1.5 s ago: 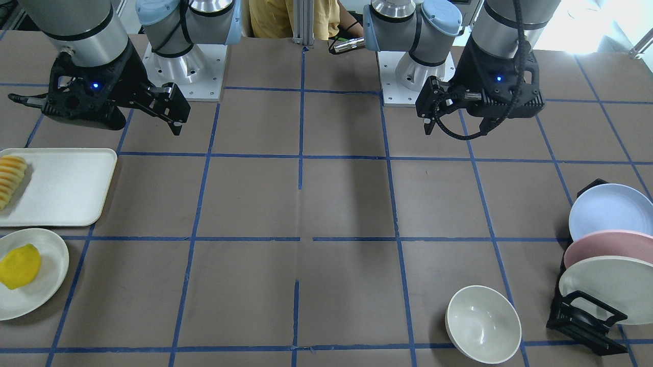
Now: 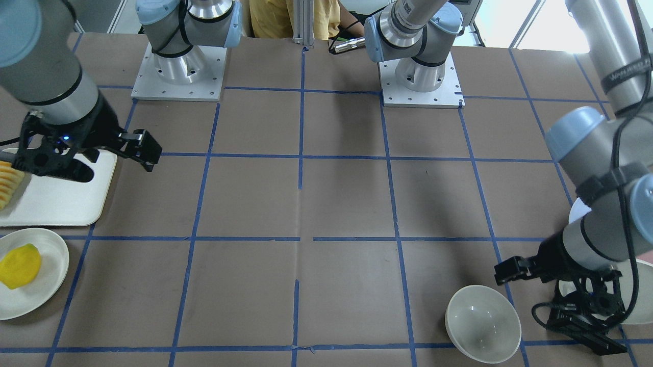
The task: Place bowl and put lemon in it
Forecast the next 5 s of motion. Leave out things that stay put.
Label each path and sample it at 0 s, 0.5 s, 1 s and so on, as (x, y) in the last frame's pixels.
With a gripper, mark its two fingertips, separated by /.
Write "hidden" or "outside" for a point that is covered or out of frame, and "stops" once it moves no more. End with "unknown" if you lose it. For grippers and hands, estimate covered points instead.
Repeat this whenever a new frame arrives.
white bowl: (484, 324) (484, 324) (484, 324) (458, 312) (427, 296) (394, 280) (345, 257) (295, 234) stops
yellow lemon: (19, 266) (19, 266) (19, 266) (17, 264) (14, 261) (14, 256) (31, 232) (48, 208) (124, 203) (194, 212) (263, 221)
robot's left gripper: (538, 278)/(497, 280) (538, 318)/(500, 321) (509, 319)/(489, 320) (499, 316)/(499, 316) (495, 310)/(495, 310) (409, 281)/(409, 281) (336, 250)/(336, 250) (323, 237)/(323, 237) (333, 238)/(324, 238) (405, 224)/(367, 220) (476, 173)/(426, 166)
robot's right gripper: (147, 167)/(96, 159) (49, 218)/outside (36, 249)/outside (35, 264)/outside (39, 265)/outside (22, 257)/outside (30, 230)/outside (62, 213)/(32, 211) (139, 202)/(107, 200) (218, 198)/(186, 196) (277, 217)/(247, 218)

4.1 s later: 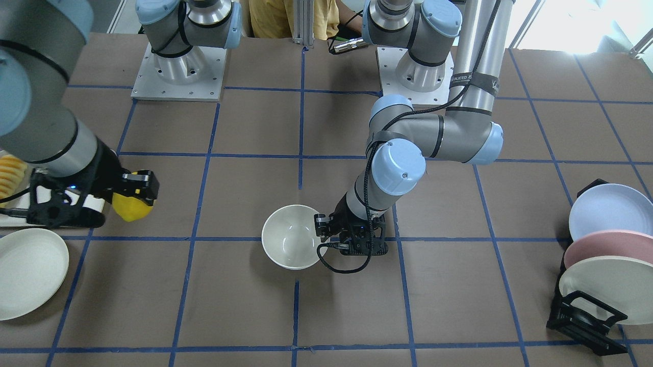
yellow lemon: (133, 203) (202, 213) (266, 222) (292, 233) (302, 239) (297, 241) stops
robot's left gripper: (337, 238)/(324, 238) (417, 219)/(376, 214) (478, 167)/(428, 160) (466, 154)/(419, 146) (467, 145)/(419, 137) (471, 143)/(423, 136) stops
robot's right gripper: (149, 200)/(117, 198) (224, 199)/(192, 197) (282, 219)/(253, 221) (317, 232)/(291, 236) (311, 233)/(286, 236) (304, 234)/(279, 236) (304, 234)/(279, 236) (305, 235)/(272, 238) (252, 212)/(206, 210) (181, 173)/(134, 166) (169, 141)/(119, 134)

